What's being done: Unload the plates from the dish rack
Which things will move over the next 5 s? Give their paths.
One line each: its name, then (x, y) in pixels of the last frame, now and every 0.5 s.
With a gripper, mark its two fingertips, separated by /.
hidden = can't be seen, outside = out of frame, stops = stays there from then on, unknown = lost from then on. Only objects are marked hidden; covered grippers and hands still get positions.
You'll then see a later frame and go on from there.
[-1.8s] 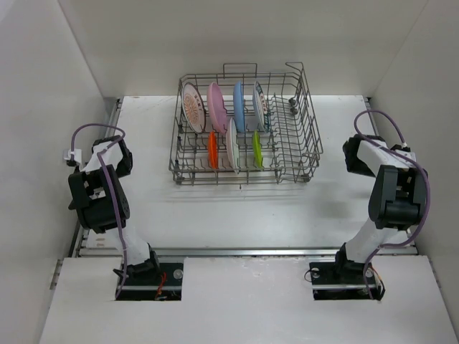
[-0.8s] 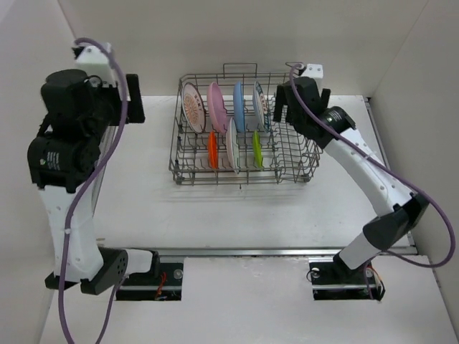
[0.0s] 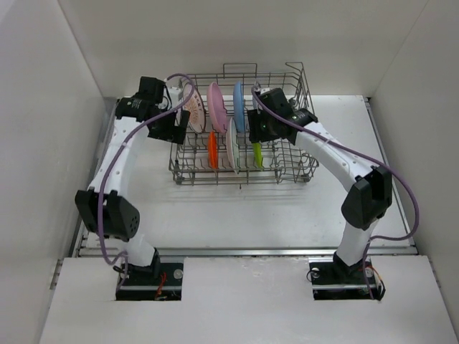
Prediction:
green plate: (257, 149) (262, 133) (253, 151) (244, 198) (242, 221) stops
white plate with thin dark rings: (232, 145) (233, 145) (233, 144) (233, 144) (232, 144) (232, 144) (232, 144) (223, 142) (211, 113) (148, 132) (120, 167)
orange plate: (212, 150) (213, 150) (214, 150) (213, 149) (212, 149) (212, 149) (212, 149) (203, 147) stops
gray wire dish rack: (245, 127) (246, 126) (246, 126) (246, 126) (245, 125) (245, 125) (245, 125) (236, 128) stops
robot's left gripper: (158, 137)/(183, 142) (174, 148)/(176, 148) (174, 148)/(176, 148) (170, 140)/(174, 140) (161, 121)/(182, 124) (206, 117)/(231, 130) (221, 131)/(240, 143) (220, 131)/(223, 133) (211, 102)/(214, 103) (101, 107)/(104, 107) (97, 166)/(100, 166)
robot's right gripper: (250, 139)/(261, 137) (254, 141)/(255, 141) (255, 117)/(256, 117) (229, 232)/(229, 231) (226, 229)/(230, 225) (215, 219)/(234, 203) (267, 170)/(291, 170) (273, 178)/(297, 181) (274, 172)/(297, 178) (291, 115)/(314, 126) (295, 121)/(312, 126)

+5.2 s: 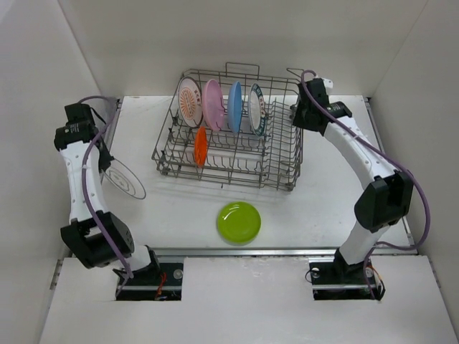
white plate with thin dark rings: (123, 177) (136, 182) (140, 185) (141, 194) stops
orange plate: (201, 146) (204, 145) (212, 143) (212, 143) (212, 143) (212, 141) (215, 126) (231, 181) (248, 218) (242, 222) (239, 222)
white plate with teal lettered rim: (257, 110) (259, 107) (262, 101) hidden (262, 101) stops
gray wire dish rack: (233, 128) (237, 126) (245, 121) stops
robot's left gripper: (102, 170)/(104, 169) (116, 178)/(118, 177) (118, 183)/(122, 181) (115, 192)/(124, 192) (112, 191)/(123, 191) (107, 184)/(121, 182) (108, 182)/(122, 181) (109, 166)/(124, 164) (114, 161)/(130, 159) (112, 161)/(129, 160) (146, 116)/(165, 119)
robot's right gripper: (299, 122)/(308, 125) (305, 115)/(305, 115) (301, 104)/(321, 102) (240, 116)/(265, 105) (209, 145)/(224, 139) (208, 145)/(208, 145) (211, 123)/(211, 123) (223, 181)/(223, 181) (241, 226)/(241, 226) (221, 234)/(235, 221) (234, 150)/(253, 147)

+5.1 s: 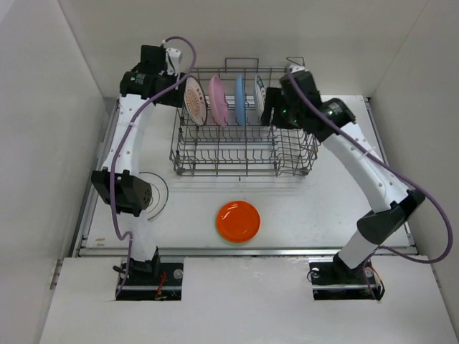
plate with orange sunburst pattern: (195, 101) (195, 101) (196, 100) (194, 99) (184, 86) (162, 117) (136, 185) (144, 191) (155, 200) stops
white plate with teal lettered rim: (262, 101) (262, 101) (262, 101) (262, 101) (262, 101) (262, 101) (262, 101) (263, 101) (263, 100) hidden (144, 179)
robot's left gripper: (159, 98)/(179, 103) (177, 92)/(195, 98) (186, 97)/(188, 97) (185, 96)/(187, 97) (180, 71)/(183, 71) (106, 98)/(109, 98) (120, 177)/(122, 177) (123, 180)/(129, 181) (119, 188)/(137, 191) (110, 180)/(129, 179) (74, 162)/(97, 149)
robot's right gripper: (261, 119)/(280, 121) (285, 101)/(303, 105) (284, 108)/(303, 111) (285, 117)/(303, 120) (275, 118)/(294, 119) (253, 97)/(269, 96) (253, 105)/(263, 104) (255, 105)/(256, 105) (256, 104)/(256, 104) (242, 90)/(243, 90) (157, 197)/(157, 196)

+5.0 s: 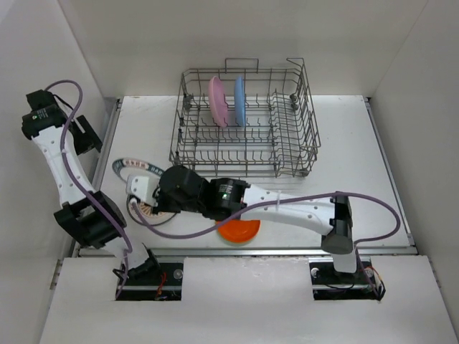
white plate with teal lettered rim: (143, 178) (149, 193) (152, 197) stops
pink plate: (218, 101) (218, 101) (218, 101) (218, 101) (218, 101) (218, 101) (218, 101) (219, 100) (222, 93) (205, 87) (157, 89)
blue plate: (240, 101) (240, 101) (240, 101) (240, 101) (240, 101) (240, 101) (240, 101) (240, 101) (245, 102) (251, 103) (252, 104)
robot's left gripper: (76, 163)/(99, 151) (60, 157)/(86, 140) (68, 160)/(93, 144) (89, 130)/(116, 121) (162, 98)/(187, 100) (197, 95)/(220, 97) (201, 96)/(215, 98) (209, 96)/(212, 96) (200, 86)/(204, 86) (193, 81)/(195, 81) (125, 75)/(127, 74)
robot's right gripper: (157, 193)/(157, 192) (156, 204)/(156, 203) (159, 217)/(163, 194) (158, 204)/(168, 177) (259, 102)/(282, 100) (309, 87)/(332, 93) (304, 98)/(326, 103) (301, 99)/(321, 103) (301, 100)/(322, 103) (300, 97)/(322, 100) (264, 90)/(285, 92)

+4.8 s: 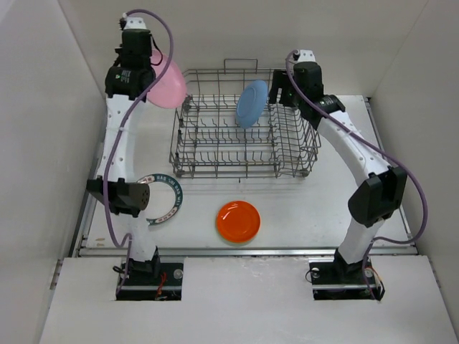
pink plate: (163, 79) (144, 114) (149, 138) (150, 148) stops
blue plate: (252, 104) (252, 104) (249, 102) (248, 76) (236, 94) (224, 117) (220, 118) (187, 97) (143, 117) (153, 145) (153, 145)
gray wire dish rack: (245, 121) (245, 121) (246, 121) (252, 126) (254, 128) stops
robot's left gripper: (132, 74)/(135, 73) (115, 112)/(117, 111) (125, 144)/(127, 143) (114, 144)/(132, 138) (145, 90)/(169, 88) (183, 111)/(205, 113) (196, 113)/(198, 114) (154, 92)/(156, 91) (124, 131)/(126, 130) (117, 151)/(141, 142) (76, 129)/(105, 119)
robot's right gripper: (271, 93)/(292, 95) (256, 101)/(275, 105) (250, 107)/(251, 107) (240, 97)/(241, 97) (232, 141)/(232, 140) (225, 143)/(225, 142) (223, 144)/(223, 143) (221, 121)/(239, 108) (252, 90)/(281, 89) (254, 92)/(282, 91) (337, 68)/(364, 79)

